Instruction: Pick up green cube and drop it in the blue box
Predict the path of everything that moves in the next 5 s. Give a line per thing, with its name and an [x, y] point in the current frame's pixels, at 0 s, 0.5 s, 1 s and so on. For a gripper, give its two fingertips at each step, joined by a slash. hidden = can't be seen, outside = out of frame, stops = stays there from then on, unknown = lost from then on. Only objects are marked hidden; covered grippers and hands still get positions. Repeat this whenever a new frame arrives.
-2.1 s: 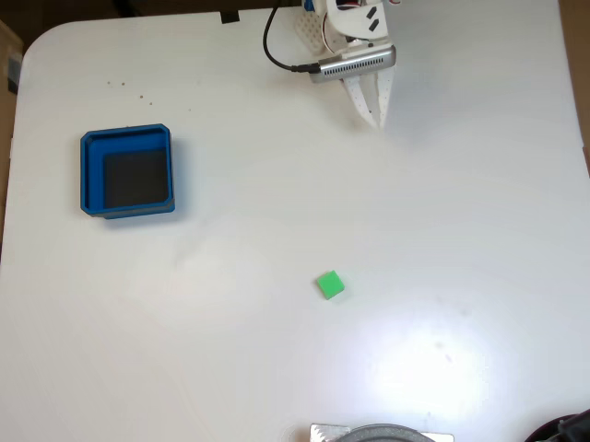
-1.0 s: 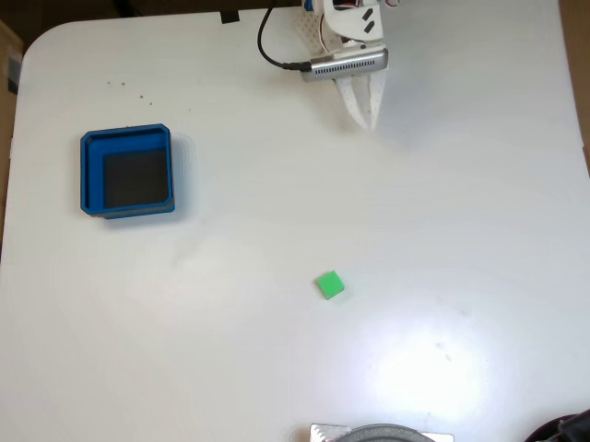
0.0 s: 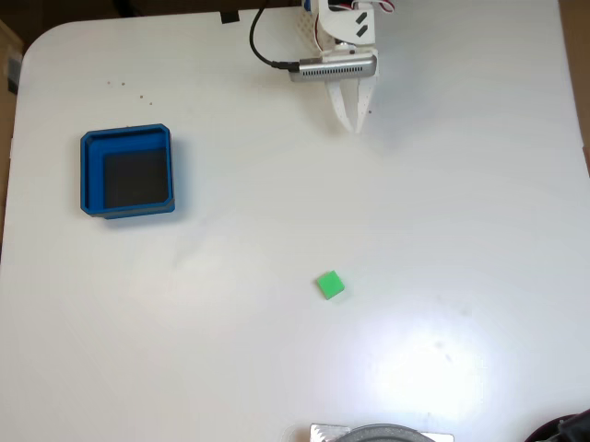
gripper: [354, 133]/[354, 133] [357, 131]/[357, 131] [361, 146]/[361, 146] [364, 199]/[364, 199] [334, 249]/[334, 249] [328, 280]/[328, 280] [327, 291]/[327, 291] [329, 278]/[329, 278] [334, 274]/[334, 274] stops

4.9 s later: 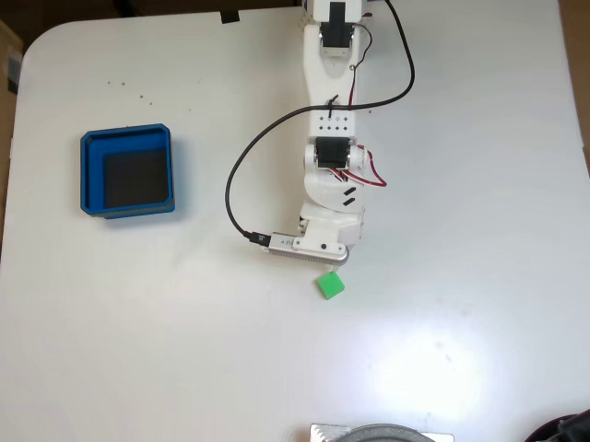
gripper: [334, 274]/[334, 274] [334, 274]/[334, 274] [334, 274]/[334, 274] [334, 276]/[316, 276] [333, 275]/[305, 277] [352, 275]/[324, 280] [352, 285]/[324, 289] [351, 285]/[323, 289] [351, 289]/[323, 293] stops

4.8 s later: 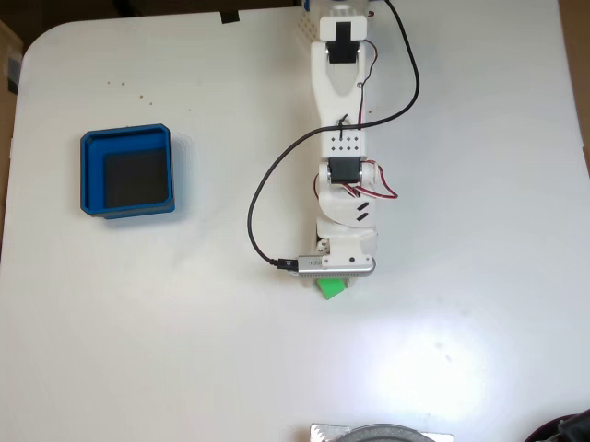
green cube: [330, 285] [327, 286] [324, 287] [321, 287] [312, 280] [312, 233] [265, 204] [187, 176] [160, 170] [134, 164] [110, 155]
gripper: [349, 292]/[322, 296] [349, 292]/[322, 296] [336, 292]/[326, 293] [336, 292]/[326, 293] [323, 291]/[312, 291] [325, 236]/[313, 236] [275, 210]/[264, 209] [197, 185]/[186, 180] [150, 166]/[141, 160] [135, 177]/[128, 170] [116, 168]/[110, 161]

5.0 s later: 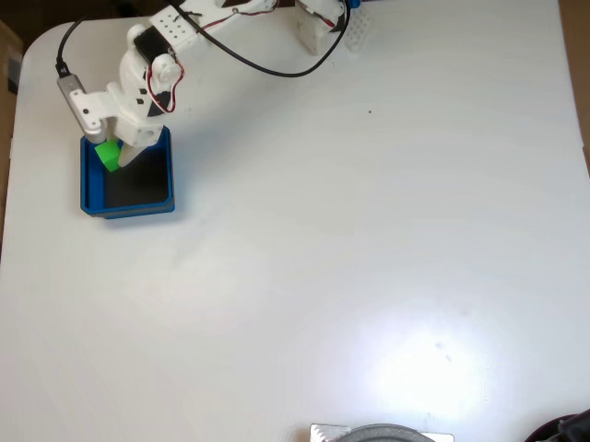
green cube: [110, 155] [134, 164] [153, 172] stops
gripper: [116, 168]/[110, 161] [116, 168]/[110, 162] [116, 169]/[105, 157] [107, 160]/[95, 147] [133, 133]/[121, 121] [210, 118]/[194, 107] [229, 105]/[214, 95] [242, 101]/[227, 92] [277, 124]/[260, 118] [326, 134]/[307, 132] [373, 130]/[355, 133]

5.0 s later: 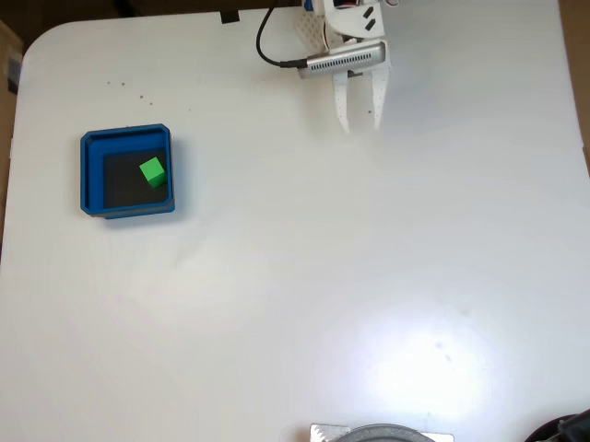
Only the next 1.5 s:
gripper: [373, 130]/[355, 133] [375, 129]/[370, 129] [375, 128]/[372, 129] [388, 125]/[384, 126]

